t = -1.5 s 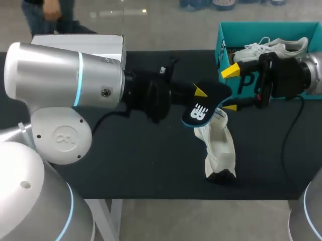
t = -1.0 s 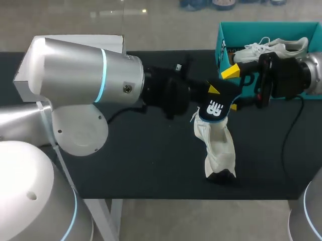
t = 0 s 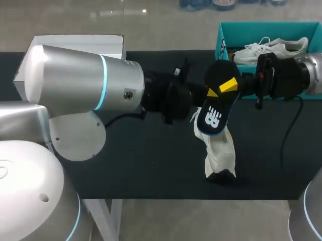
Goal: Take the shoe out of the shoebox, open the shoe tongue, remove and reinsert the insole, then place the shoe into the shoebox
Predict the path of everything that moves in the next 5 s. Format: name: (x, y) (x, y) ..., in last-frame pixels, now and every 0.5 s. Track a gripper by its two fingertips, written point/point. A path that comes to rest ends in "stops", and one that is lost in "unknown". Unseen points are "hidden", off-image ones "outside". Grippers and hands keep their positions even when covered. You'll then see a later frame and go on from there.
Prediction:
robot's left gripper: (215, 97)/(214, 99) (216, 97)/(212, 107) (208, 85)/(197, 117) (198, 79)/(185, 112) (196, 79)/(182, 111) (195, 78)/(180, 110) (184, 57)/(161, 84) (198, 40)/(168, 59) (208, 29)/(172, 40) (213, 35)/(176, 35) (212, 36)/(175, 35)

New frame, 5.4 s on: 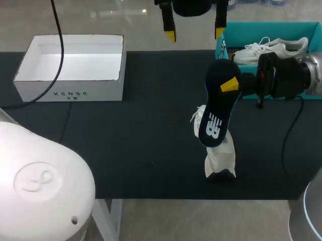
robot's left gripper: (213, 38)/(176, 40) (212, 38)/(175, 41) (218, 36)/(180, 44) (194, 52)/(162, 64) (181, 60)/(158, 78) (183, 59)/(176, 84) (186, 66)/(188, 92) (206, 69)/(204, 94) (213, 76)/(209, 102) (210, 79)/(206, 102) (214, 84)/(211, 95)

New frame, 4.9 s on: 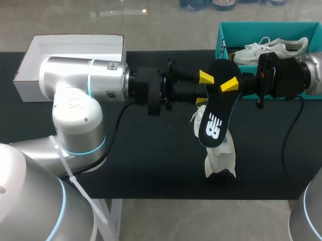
black insole with white logo: (220, 102) (220, 102) (220, 103) (217, 106) (215, 111) (213, 113) (213, 114) (214, 115) stops
robot's left gripper: (213, 82)/(210, 96) (215, 88)/(214, 90) (215, 88)/(214, 90) (210, 92)/(210, 93) (208, 97)/(208, 98) (207, 98)/(207, 99) (207, 100)/(207, 101) (208, 100)/(208, 101) stops
robot's right gripper: (222, 90)/(221, 92) (222, 90)/(222, 92) (222, 88)/(222, 93) (251, 74)/(254, 95) (271, 68)/(281, 89) (282, 83)/(298, 93) (294, 99)/(307, 105) (304, 103)/(315, 99) (310, 117)/(318, 108) stops

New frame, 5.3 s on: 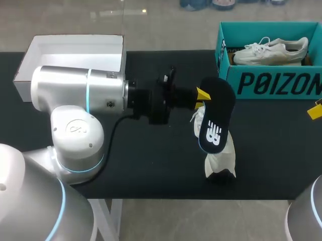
black insole with white logo: (217, 115) (217, 115) (213, 130) (209, 145) (206, 156) (207, 154) (216, 150) (217, 152) (218, 151) (220, 145) (219, 143)
robot's left gripper: (209, 100)/(209, 101) (209, 100)/(209, 101) (208, 103)/(208, 105) (203, 129)/(203, 131) (199, 148)/(199, 149) (202, 146)/(202, 147) (211, 143)/(211, 144) (212, 147)/(212, 149) (213, 143)/(213, 145) (215, 136)/(215, 137) (214, 138)/(214, 140)

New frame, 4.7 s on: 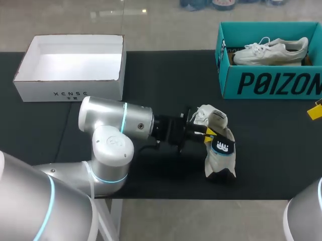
black insole with white logo: (220, 142) (218, 144) (219, 149) (222, 147) (221, 145) (219, 144) (220, 146) (220, 146) (221, 145) (221, 144) (220, 141)
robot's left gripper: (215, 137)/(215, 138) (211, 138)/(211, 139) (220, 128)/(212, 147) (222, 138)/(220, 144) (218, 142)/(218, 143) (218, 140)/(218, 141) (225, 132)/(217, 149) (224, 138)/(219, 149) (219, 137)/(215, 148) (217, 145)/(217, 146) (214, 141)/(214, 142)

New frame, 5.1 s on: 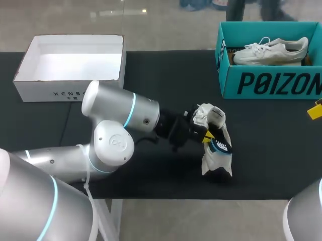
robot's left gripper: (213, 140)/(213, 140) (218, 138)/(215, 145) (218, 141)/(214, 150) (219, 144)/(218, 145) (215, 140)/(215, 141) (223, 134)/(215, 148) (220, 146)/(219, 147) (215, 145)/(214, 146) (222, 139)/(216, 150) (219, 124)/(204, 147) (212, 131)/(191, 149)

